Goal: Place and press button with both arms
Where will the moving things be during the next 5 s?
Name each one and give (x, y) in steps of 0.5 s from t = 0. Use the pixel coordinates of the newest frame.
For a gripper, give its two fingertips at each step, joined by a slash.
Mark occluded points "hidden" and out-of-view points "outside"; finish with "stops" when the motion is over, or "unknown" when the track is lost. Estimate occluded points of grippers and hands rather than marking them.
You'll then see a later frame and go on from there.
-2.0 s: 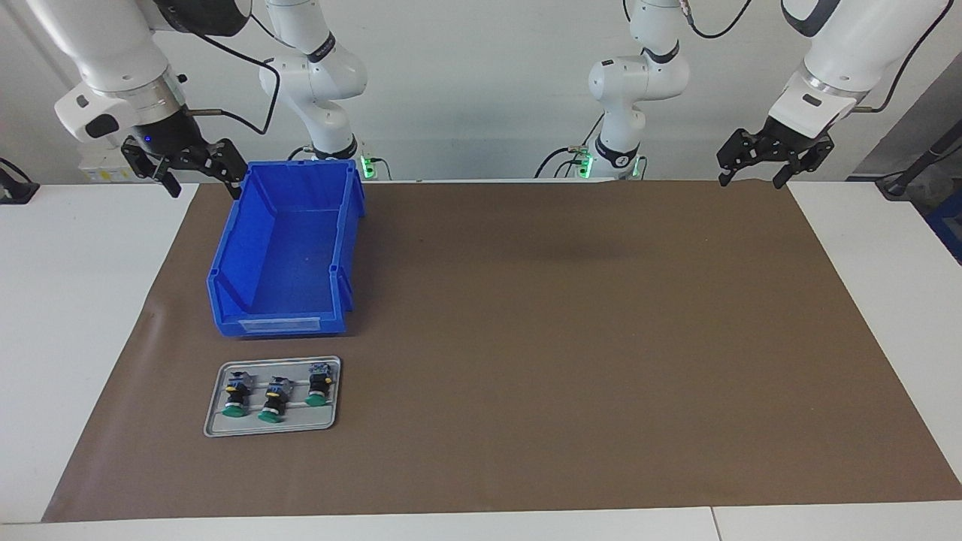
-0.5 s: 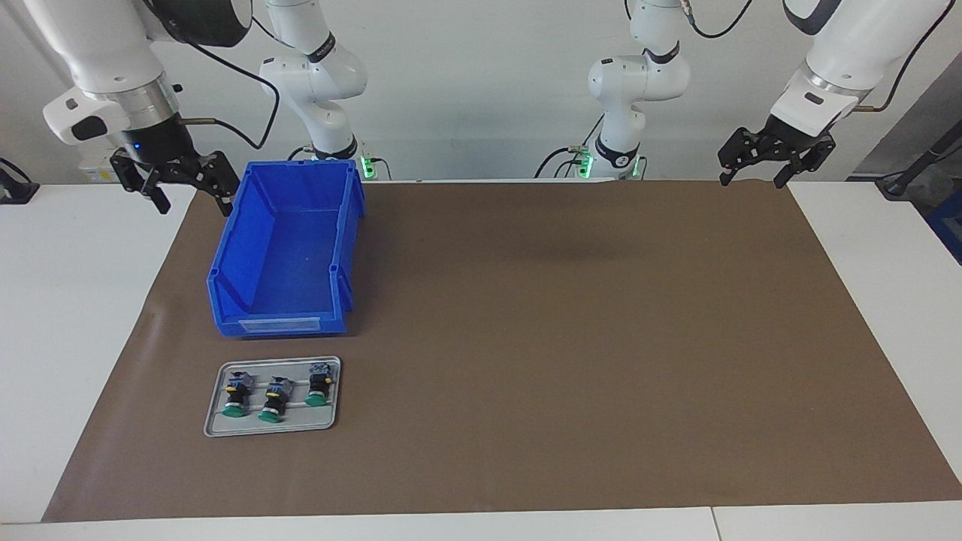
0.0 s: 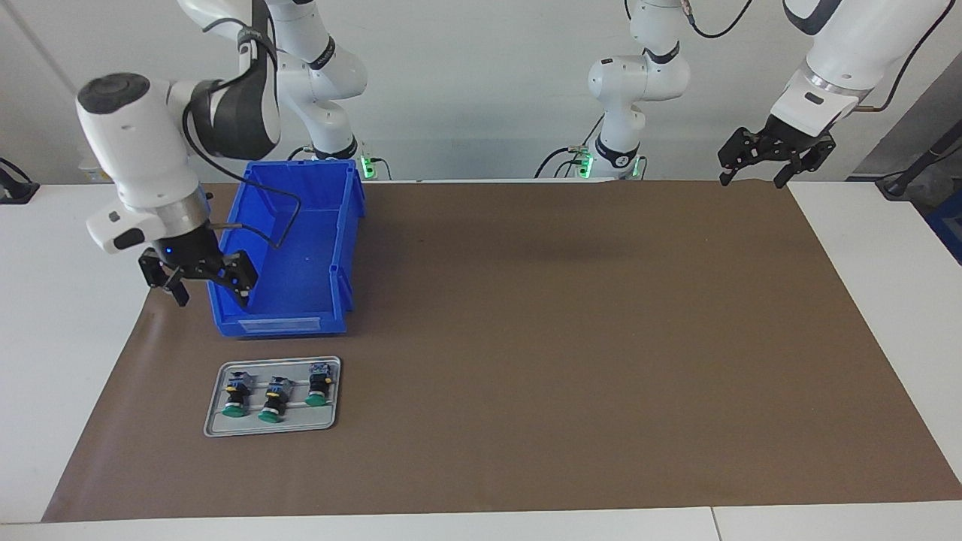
green push button: (275, 400) (275, 400) (275, 400) (275, 400) (274, 401) (281, 394) (401, 351) (486, 306) (523, 295) (523, 301) (523, 308)
robot's right gripper: (186, 301)/(242, 303) (241, 379)/(290, 379) (252, 396)/(297, 396) (259, 397)/(293, 397) (269, 401)/(285, 401) (286, 384)/(300, 390) (403, 347)/(411, 358) (498, 290)/(503, 302) (526, 294)/(529, 304) (525, 299)/(527, 310) (524, 298)/(531, 317)

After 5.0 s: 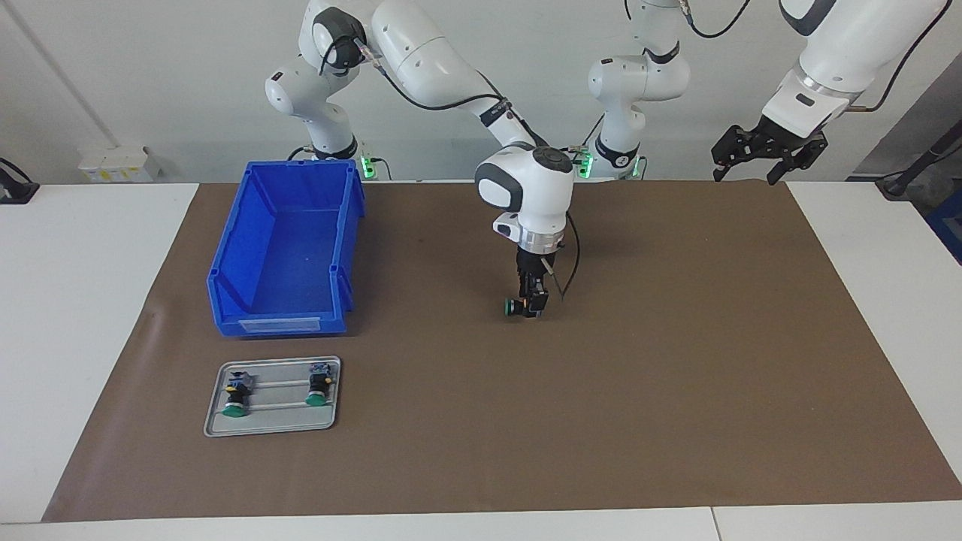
green push button: (523, 308) (523, 308) (523, 308) (523, 308) (523, 308) (523, 308) (523, 308) (523, 308) (523, 308) (530, 308) (554, 309)
robot's left gripper: (721, 176)/(771, 178) (714, 182)/(762, 189) (650, 213)/(694, 231) (568, 255)/(601, 280) (515, 274)/(535, 302) (506, 289)/(522, 318) (499, 292)/(512, 321) (502, 292)/(514, 321) (505, 302)/(511, 316) (508, 306)/(514, 320) (542, 305)/(554, 318)
robot's right gripper: (524, 299)/(530, 316) (492, 293)/(509, 321) (393, 295)/(425, 322) (256, 271)/(300, 289) (195, 205)/(249, 213) (195, 198)/(249, 205) (192, 198)/(245, 205) (186, 197)/(240, 203) (192, 190)/(246, 196) stops

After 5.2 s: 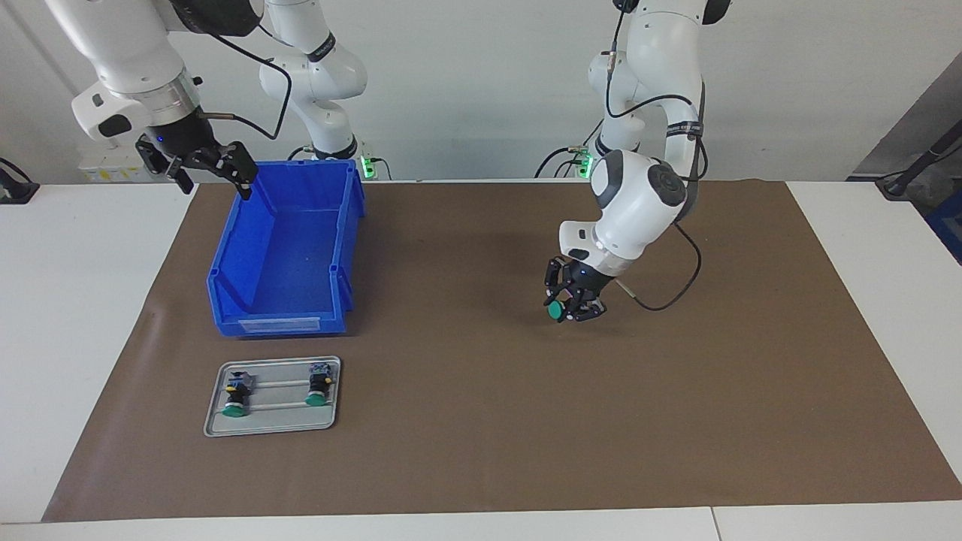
green push button: (565, 310) (581, 311) (555, 310) (528, 308) (501, 307) stops
robot's left gripper: (548, 305)/(561, 320) (568, 305)/(580, 320) (551, 300)/(563, 315) (515, 300)/(528, 315) (488, 298)/(499, 313) (489, 299)/(500, 313) (492, 298)/(503, 313) (501, 300)/(518, 319) (501, 292)/(518, 312) (500, 279)/(518, 298) (514, 282)/(532, 301)

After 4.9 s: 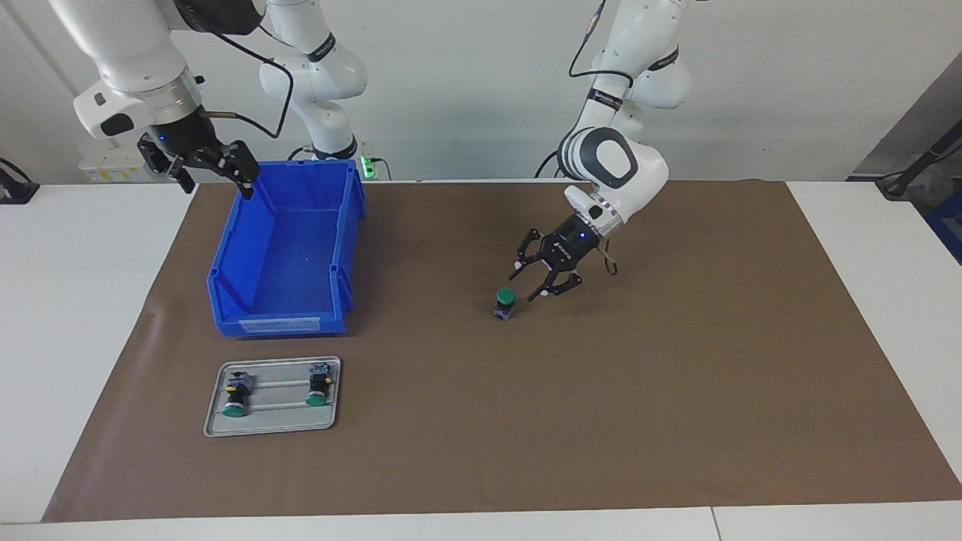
robot's left gripper: (511, 281)/(529, 300) (525, 284)/(543, 304) (526, 275)/(544, 296) (528, 282)/(534, 286) (517, 283)/(518, 283) (508, 291)/(508, 291) (507, 294)/(507, 294) (521, 285)/(521, 286) (609, 271)/(611, 272) (672, 259)/(712, 264) (712, 208)/(764, 214)
robot's right gripper: (193, 189)/(247, 195) (193, 189)/(247, 194) (192, 189)/(247, 194) (192, 189)/(247, 194) (192, 189)/(247, 194) (192, 189)/(247, 194) (192, 189)/(247, 194) (192, 189)/(247, 194) (194, 189)/(248, 194) (290, 209)/(342, 212) (456, 258)/(503, 258)

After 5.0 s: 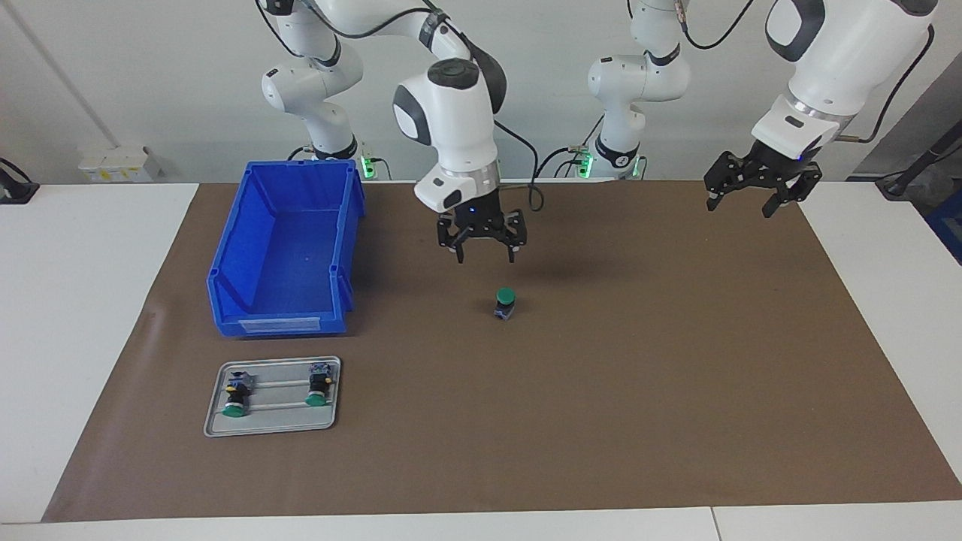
green push button: (505, 304) (505, 304) (505, 304) (505, 303) (505, 302) (462, 296) (381, 282) (290, 266) (281, 260) (290, 265) (292, 270)
robot's right gripper: (464, 261)/(510, 261) (490, 294)/(532, 296) (486, 308)/(527, 311) (486, 307)/(525, 310) (498, 309)/(514, 311) (460, 304)/(478, 305) (347, 279)/(368, 281) (273, 267)/(293, 266) (276, 267)/(293, 266) (285, 269)/(301, 269) (270, 266)/(310, 265)

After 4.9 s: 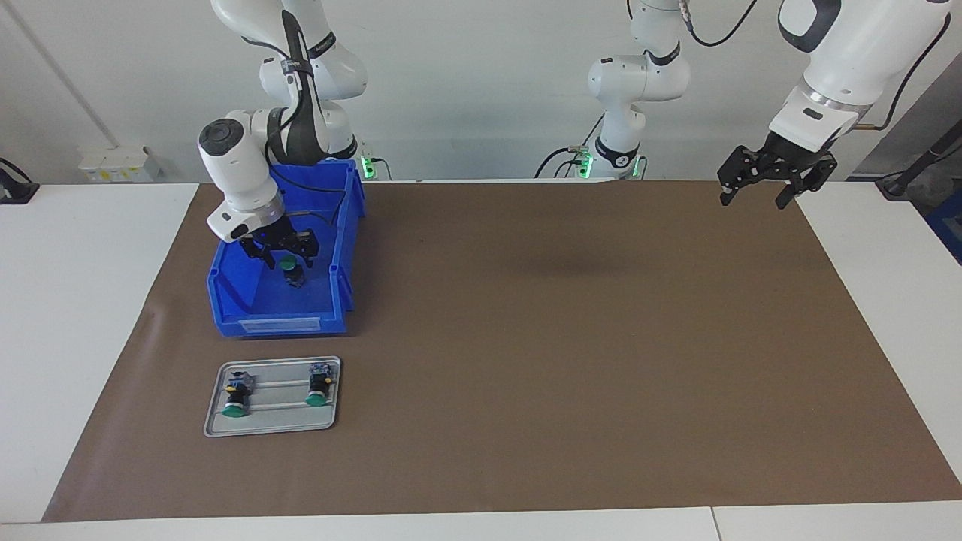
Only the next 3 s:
robot's right gripper: (275, 267)/(309, 266) (249, 257)/(293, 257) (206, 212)/(257, 213) (165, 184)/(221, 187) (170, 192)/(225, 195) (179, 193)/(235, 196) (179, 193)/(235, 195)

